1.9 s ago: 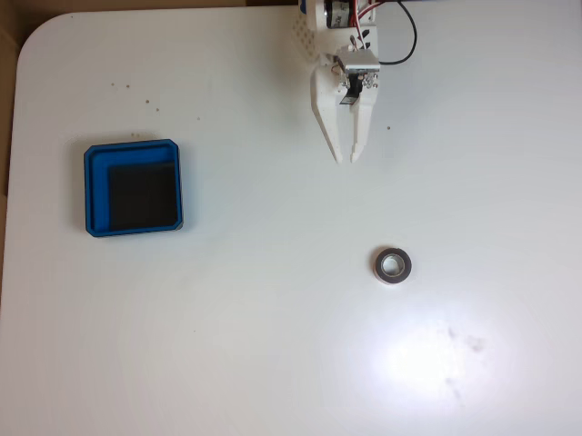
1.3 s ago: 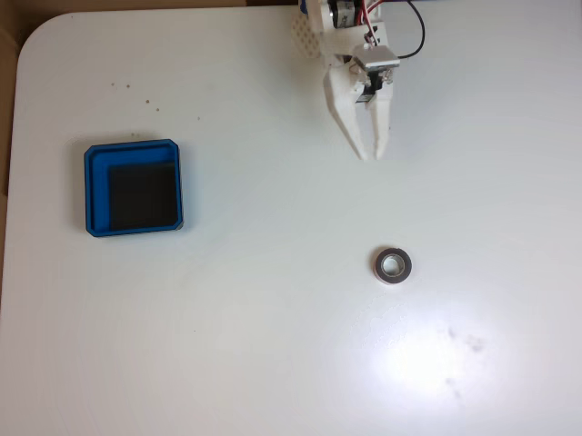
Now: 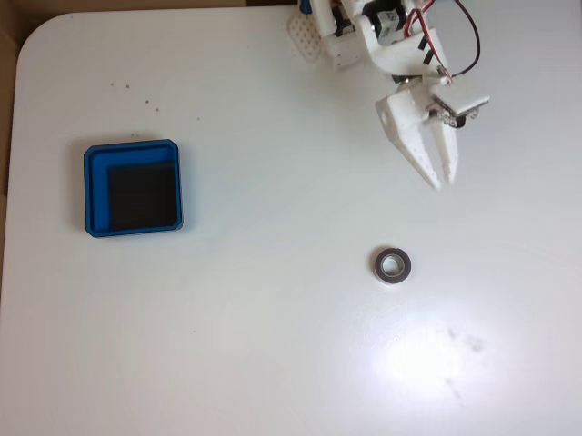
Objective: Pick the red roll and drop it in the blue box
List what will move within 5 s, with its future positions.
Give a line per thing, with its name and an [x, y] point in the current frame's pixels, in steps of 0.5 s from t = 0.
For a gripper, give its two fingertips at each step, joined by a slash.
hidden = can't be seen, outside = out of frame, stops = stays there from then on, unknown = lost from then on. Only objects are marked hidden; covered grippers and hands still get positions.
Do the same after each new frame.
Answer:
red tape roll: [392, 266] [392, 266] [392, 266] [392, 266] [391, 266] [389, 265] [387, 264] [383, 261] [370, 242] [355, 220] [308, 201]
gripper: [451, 191]/[451, 191] [432, 230]/[432, 230] [423, 251]/[423, 251] [423, 271]/[436, 272] [395, 271]/[418, 275] [394, 270]/[417, 274] [393, 269]/[416, 273] [390, 266]/[412, 270] [390, 265]/[397, 266] [397, 266]/[398, 266] [308, 205]/[309, 206]

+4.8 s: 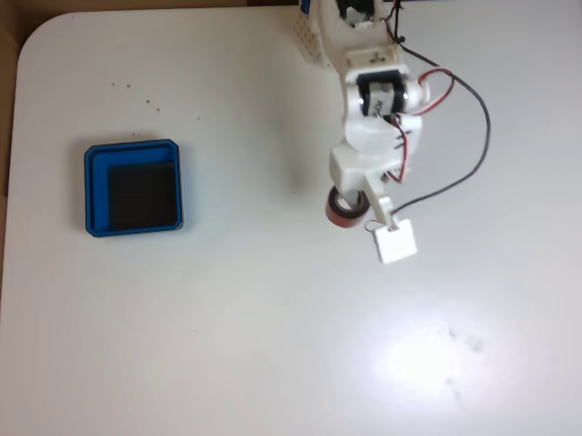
red tape roll: [346, 206] [250, 193] [153, 179] [116, 182] [115, 186] [117, 190] [122, 197] stops
gripper: [367, 224]/[368, 224] [201, 166]/[202, 167] [126, 178]/[127, 180] [121, 193]/[122, 194] [116, 195]/[117, 196] [116, 195]/[116, 196] [109, 190]/[114, 205] [109, 164]/[115, 178] [166, 131]/[174, 143] [214, 130]/[225, 139] [312, 168]/[329, 168]

